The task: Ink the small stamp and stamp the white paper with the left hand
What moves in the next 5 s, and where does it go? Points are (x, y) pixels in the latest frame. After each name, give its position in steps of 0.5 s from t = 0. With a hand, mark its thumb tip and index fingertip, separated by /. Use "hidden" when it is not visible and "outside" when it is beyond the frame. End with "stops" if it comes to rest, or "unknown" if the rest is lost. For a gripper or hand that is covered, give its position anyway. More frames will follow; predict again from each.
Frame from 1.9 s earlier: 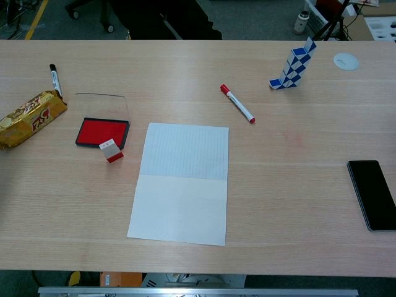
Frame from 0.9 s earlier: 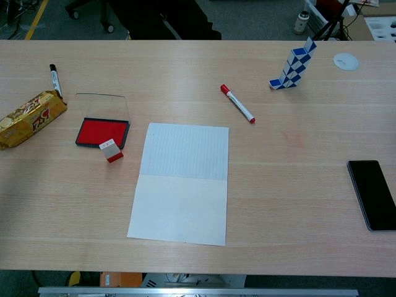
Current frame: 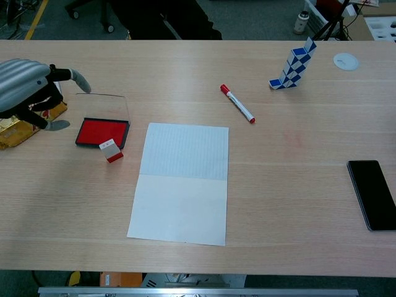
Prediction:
small white and red stamp: (111, 151) (111, 151) (111, 151) (111, 151) (110, 152) (105, 157) (102, 159) (103, 161) (101, 166) stops
left robot hand: (68, 124)/(88, 92) (101, 138)/(123, 111) (103, 149)/(125, 126) (96, 158)/(119, 137) (95, 163)/(117, 144) (89, 169)/(113, 150) (84, 169)/(108, 150) (81, 170)/(104, 151) (78, 178)/(102, 159) (88, 172)/(106, 154) (95, 172)/(109, 157)

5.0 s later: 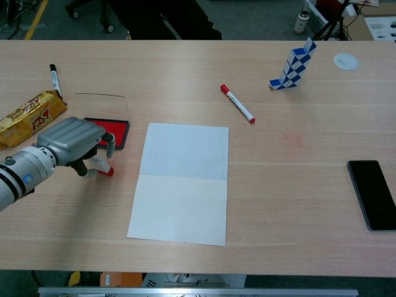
small white and red stamp: (101, 166) (101, 166) (101, 166) (101, 166) (102, 167) (102, 168) (103, 169) (105, 169) (107, 168) (102, 152) (100, 135)
left robot hand: (95, 172)/(109, 157) (95, 170)/(107, 157) (95, 169)/(105, 158) (95, 170)/(105, 159) (95, 171)/(104, 160) (95, 171)/(104, 163) (96, 172)/(104, 165) (97, 171)/(105, 165) (98, 169)/(106, 163) (93, 154)/(100, 147) (91, 137)/(99, 131)

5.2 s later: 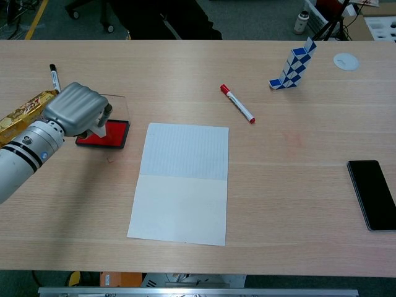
small white and red stamp: (100, 131) (105, 129) (110, 130) (113, 129) (114, 129) (116, 128) (128, 132) (148, 140) (152, 152) (154, 157) (156, 157)
left robot hand: (92, 131)/(100, 126) (98, 129)/(106, 124) (103, 129)/(111, 124) (106, 128)/(115, 124) (108, 127)/(118, 123) (110, 126)/(119, 122) (121, 130)/(131, 126) (140, 136)/(150, 132) (145, 149)/(155, 146) (148, 155)/(158, 152) (150, 155)/(161, 152)

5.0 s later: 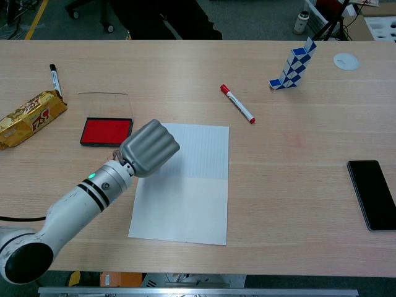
small white and red stamp: (156, 157) (157, 156) (156, 156) (152, 146) (149, 138) (156, 139) (160, 141) (160, 141) (158, 139) (149, 127) (119, 140)
left robot hand: (150, 155)/(161, 152) (151, 154)/(162, 152) (149, 153)/(160, 150) (145, 143)/(155, 139) (142, 135)/(152, 132) (149, 136)/(160, 132) (153, 138)/(164, 135) (154, 139)/(165, 136) (152, 136)/(162, 133) (141, 124)/(151, 120) (111, 138)/(121, 132)

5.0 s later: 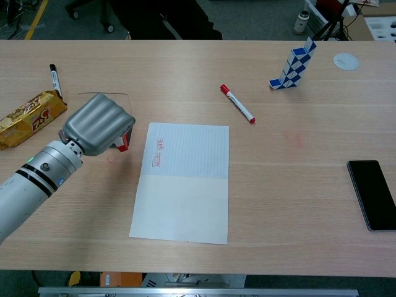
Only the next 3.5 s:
small white and red stamp: (119, 140) (118, 151) (118, 150) (116, 147) (117, 150) stops
left robot hand: (111, 138)/(121, 132) (110, 149)/(120, 143) (110, 148)/(120, 142) (108, 145)/(118, 139) (109, 149)/(119, 143) (106, 153)/(127, 144) (84, 132)/(105, 105) (22, 116)/(32, 90)

